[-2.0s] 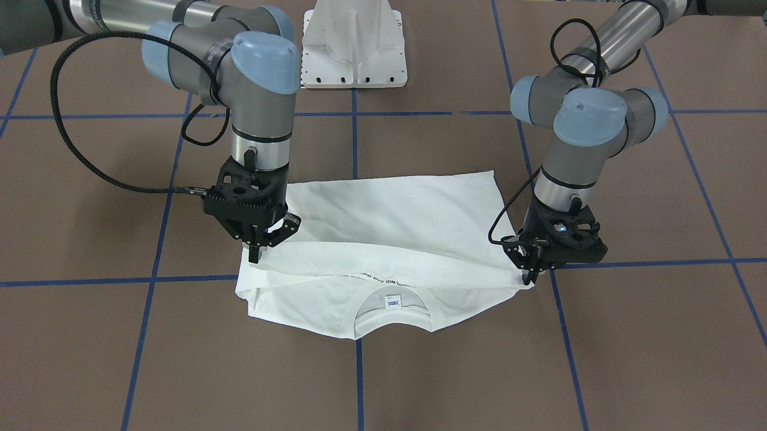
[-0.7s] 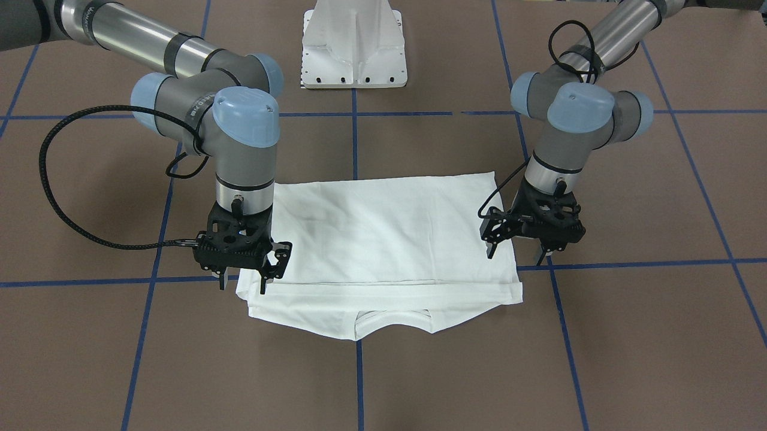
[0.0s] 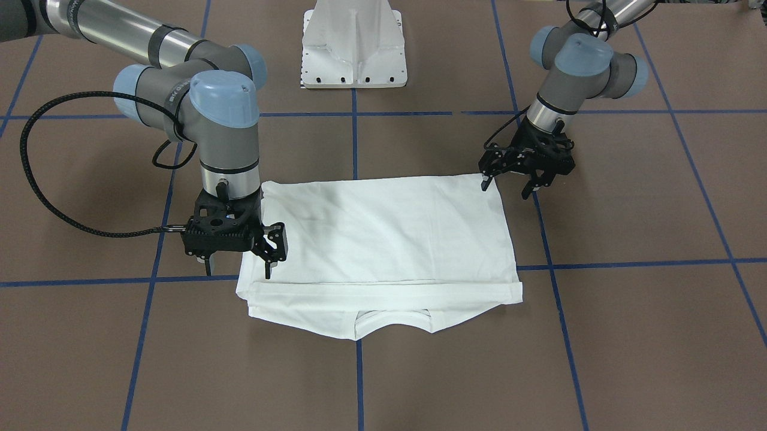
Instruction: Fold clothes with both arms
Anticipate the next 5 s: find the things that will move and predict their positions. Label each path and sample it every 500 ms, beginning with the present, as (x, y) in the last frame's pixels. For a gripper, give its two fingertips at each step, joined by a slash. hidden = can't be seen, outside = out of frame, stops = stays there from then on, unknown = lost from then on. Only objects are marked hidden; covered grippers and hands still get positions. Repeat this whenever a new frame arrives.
white T-shirt: (381, 251) (381, 251) (381, 251) (389, 255) (426, 274) (463, 293) (478, 302) (483, 307) stops
robot's left gripper: (521, 198)/(483, 190) (500, 184)/(466, 176) (478, 178)/(470, 177) (491, 182)/(490, 182) (566, 223)/(565, 222) (608, 323)/(607, 323) (610, 382)/(607, 382) (613, 339)/(570, 333) (617, 322)/(564, 313) stops
robot's right gripper: (268, 276)/(215, 273) (268, 275)/(215, 273) (267, 276)/(215, 273) (269, 274)/(217, 272) (272, 273)/(220, 270) (280, 268)/(229, 266) (298, 259)/(249, 259) (351, 266)/(304, 265) (400, 278)/(362, 275) (393, 283)/(365, 282) (385, 284)/(362, 283)

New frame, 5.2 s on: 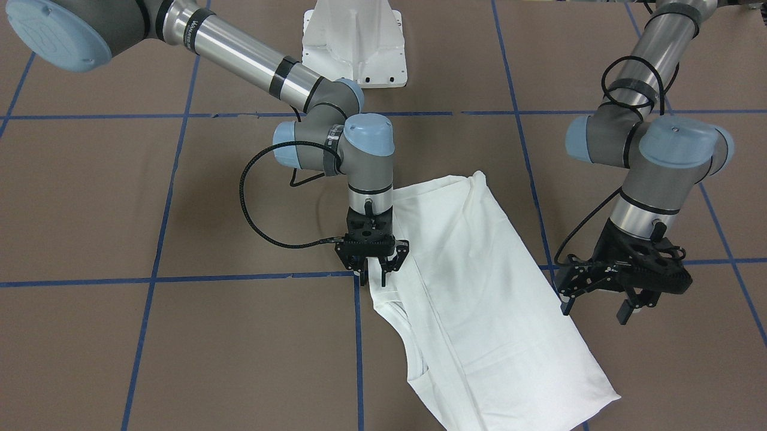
white T-shirt: (484, 308) (466, 304) (448, 301) (428, 293) (405, 281) (382, 269) stops
robot's right gripper: (384, 283)/(363, 283) (378, 283)/(374, 283) (374, 271)/(372, 271) (321, 210)/(319, 210) (312, 188)/(297, 188) (345, 208)/(300, 208) (366, 248)/(322, 246) (349, 252)/(306, 251) (343, 254)/(302, 252) (341, 254)/(300, 252) (336, 254)/(295, 252)

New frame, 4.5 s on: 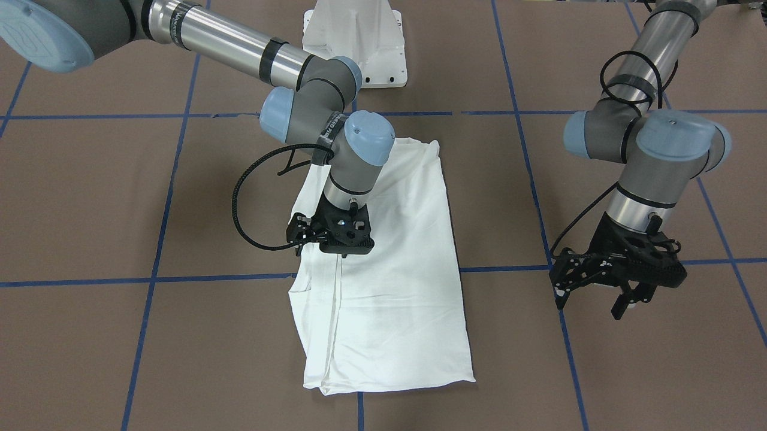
robot's right gripper: (341, 254)/(300, 252) (336, 254)/(295, 252) (320, 254)/(278, 252) (269, 248)/(226, 246) (272, 240)/(226, 240) (346, 223)/(303, 225) (373, 173)/(335, 180) (357, 155)/(332, 162) (349, 157)/(333, 162) (331, 159)/(331, 159) (303, 151)/(303, 151)

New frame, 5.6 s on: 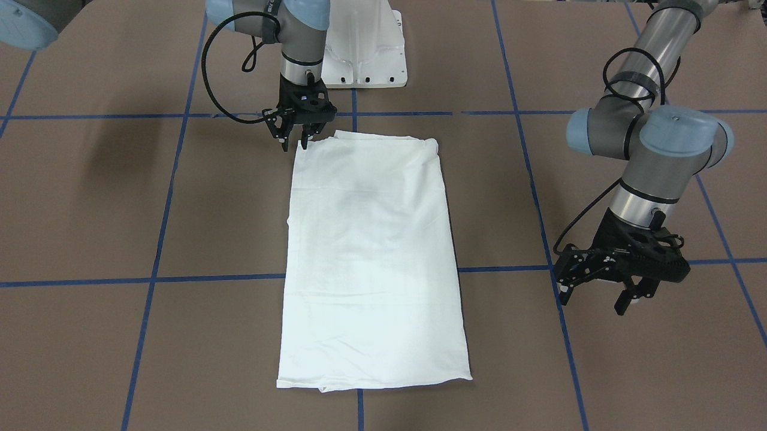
robot's left gripper: (615, 312)/(563, 302) (595, 279)/(546, 267) (526, 184)/(488, 170) (461, 154)/(428, 148) (444, 155)/(413, 150) (436, 154)/(411, 151) (420, 152)/(419, 152) stops
robot's right gripper: (302, 148)/(287, 150) (331, 141)/(290, 147) (325, 130)/(286, 136) (323, 126)/(288, 130) (323, 126)/(288, 130) (323, 126)/(288, 130) (325, 126)/(291, 129) (330, 132)/(302, 128) (323, 140)/(298, 133) (331, 145)/(304, 138) (329, 152)/(302, 143)

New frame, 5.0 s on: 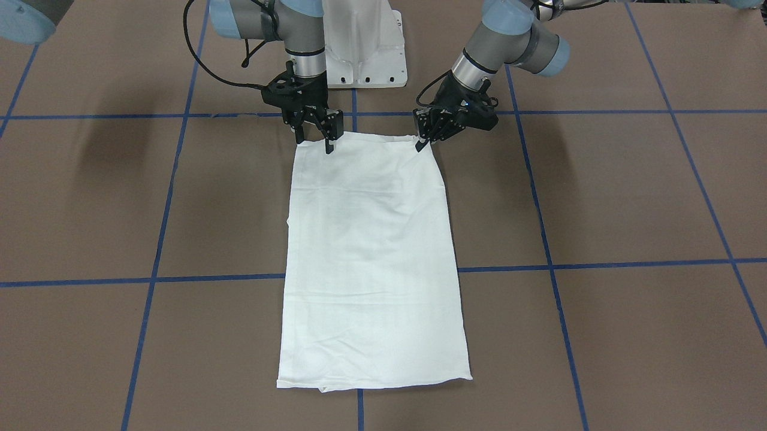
robot's right gripper: (329, 152)/(301, 143) (328, 151)/(300, 141) (328, 150)/(300, 140) (326, 150)/(298, 140) (324, 150)/(296, 139) (328, 151)/(300, 141) (330, 152)/(308, 144) (321, 150)/(320, 149) (324, 154)/(308, 148) stops

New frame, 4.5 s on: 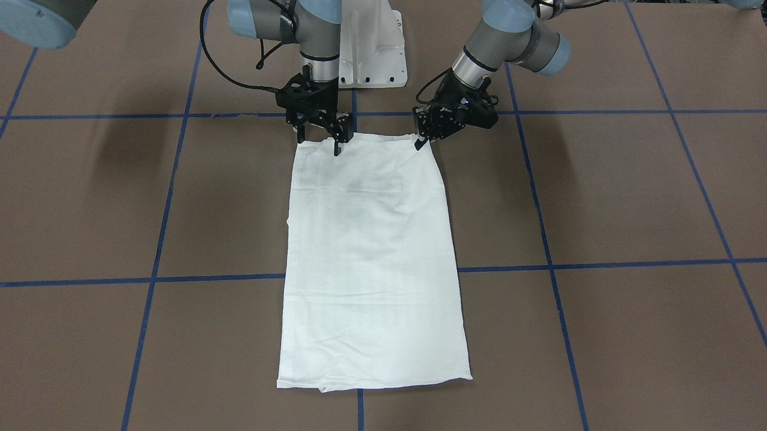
white T-shirt: (373, 267) (373, 267) (373, 267) (373, 251) (373, 219) (374, 196) (379, 205) (383, 214) (386, 220) stops
robot's left gripper: (418, 149)/(417, 149) (418, 149)/(417, 149) (418, 149)/(417, 149) (417, 149)/(416, 149) (410, 131)/(409, 131) (407, 59)/(406, 59) (420, 93)/(418, 93) (447, 166)/(445, 166) (451, 219)/(449, 219) (460, 233)/(455, 233) (499, 238)/(464, 233)
robot's right gripper: (336, 154)/(303, 143) (341, 156)/(308, 144) (339, 155)/(319, 148) (333, 152)/(331, 152) (330, 139)/(328, 139) (309, 83)/(307, 82) (325, 93)/(323, 93) (347, 158)/(345, 157) (361, 210)/(358, 210) (366, 226)/(351, 222) (391, 219)/(348, 209)

